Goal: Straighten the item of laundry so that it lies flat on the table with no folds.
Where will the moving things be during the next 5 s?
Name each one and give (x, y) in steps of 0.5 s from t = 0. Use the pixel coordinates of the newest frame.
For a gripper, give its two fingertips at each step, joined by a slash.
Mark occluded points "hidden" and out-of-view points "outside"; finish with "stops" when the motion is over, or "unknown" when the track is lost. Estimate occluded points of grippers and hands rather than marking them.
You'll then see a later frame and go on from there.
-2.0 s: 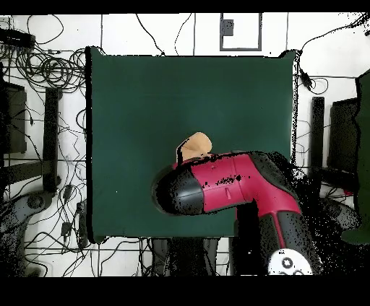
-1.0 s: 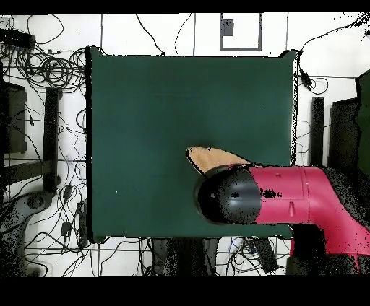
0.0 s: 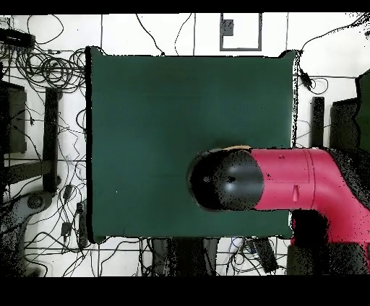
tan towel: (228, 169) (227, 158) (214, 150) (202, 137) (192, 124) (188, 106) (191, 90) (194, 78) (195, 70) (198, 53) (201, 34)
gripper: (237, 165)/(237, 165) (223, 148)/(223, 148) (200, 141)/(200, 141) (185, 122)/(185, 122) (175, 91)/(175, 91) (182, 65)/(182, 65) (189, 35)/(189, 35) (198, 19)/(198, 19) (202, 11)/(202, 11) outside outside

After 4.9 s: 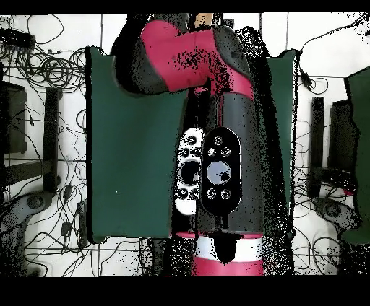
tan towel: (202, 35) (197, 34) (185, 36) (169, 43) (165, 50) (190, 51) (221, 52) (238, 53) (235, 50) stops
gripper: outside outside outside (175, 14)/(175, 14) (185, 31)/(185, 31) (218, 29)/(218, 29) (257, 27)/(257, 27) (262, 24)/(262, 24) (251, 21)/(251, 21) (257, 22)/(257, 22) (256, 25)/(256, 25)

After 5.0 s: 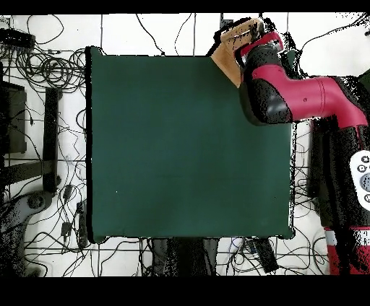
tan towel: (236, 50) (236, 50) (236, 50) (235, 45) (243, 35) (243, 31) (231, 32) (212, 40) (197, 47) (196, 49) (199, 51)
gripper: (256, 25)/(256, 25) (255, 26)/(255, 26) (259, 23)/(259, 23) (255, 7)/(255, 7) outside outside outside (213, 15)/(213, 15) (191, 39)/(191, 39) (193, 54)/(193, 54) (210, 73)/(210, 73)

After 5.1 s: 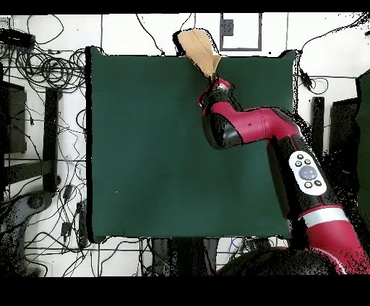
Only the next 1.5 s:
tan towel: (199, 51) (202, 53) (202, 58) (193, 69)
gripper: (211, 78)/(211, 78) (197, 86)/(197, 86) (182, 96)/(182, 96) (168, 113)/(168, 113)

